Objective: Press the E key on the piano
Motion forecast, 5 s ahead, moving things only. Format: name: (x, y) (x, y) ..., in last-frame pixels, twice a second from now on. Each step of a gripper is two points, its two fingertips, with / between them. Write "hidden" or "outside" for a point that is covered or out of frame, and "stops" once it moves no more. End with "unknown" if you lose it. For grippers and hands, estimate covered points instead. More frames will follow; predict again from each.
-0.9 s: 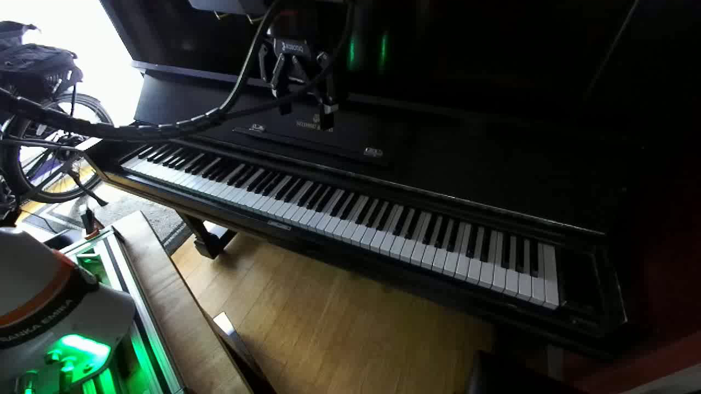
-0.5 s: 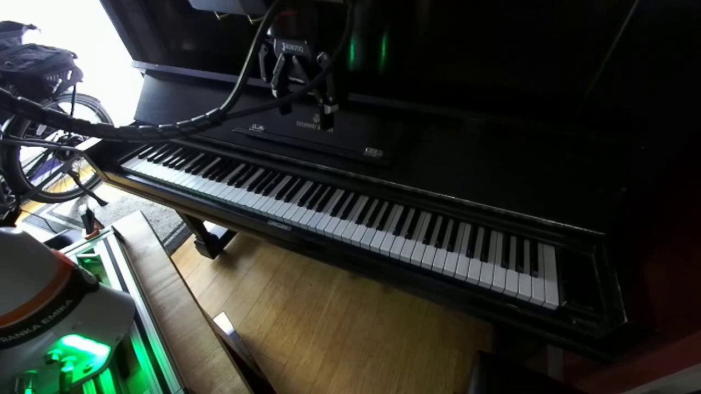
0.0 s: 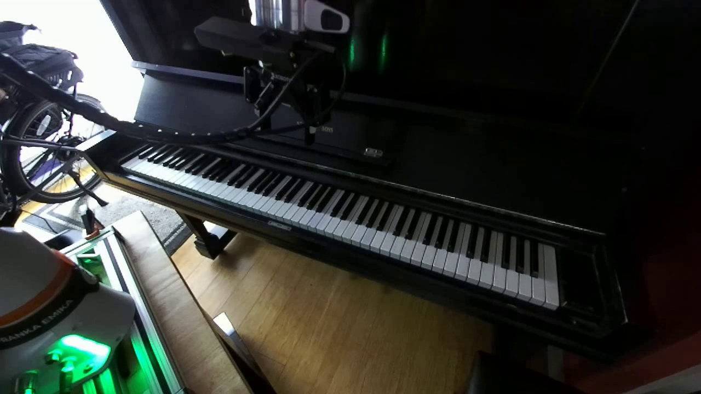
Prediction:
gripper: (309, 145)/(268, 132) (296, 169)/(255, 158) (300, 171)/(259, 161) (316, 192)/(286, 185) (313, 209)/(306, 207) (317, 216)/(316, 216) (327, 222)/(327, 222) (334, 228)/(334, 228) (338, 229)/(338, 229) stops

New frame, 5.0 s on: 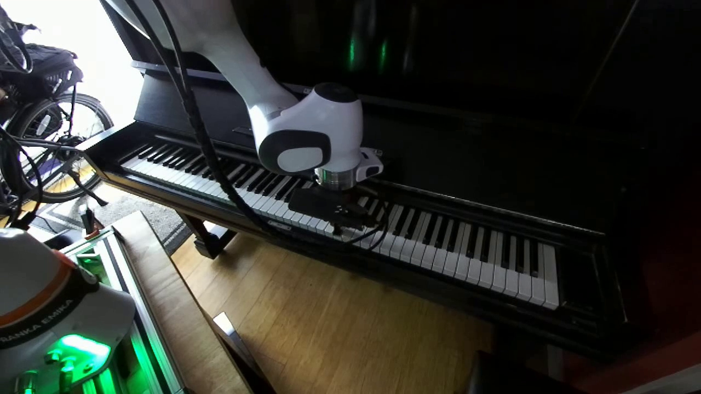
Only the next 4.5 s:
gripper: (339, 234)/(339, 233) (339, 234)/(339, 233) (340, 233)/(340, 233) (345, 227)/(345, 227) (352, 222)/(341, 219) (357, 213)/(327, 205) (357, 202)/(321, 192) (359, 185)/(321, 177) (353, 169)/(315, 164) (348, 161)/(309, 158)

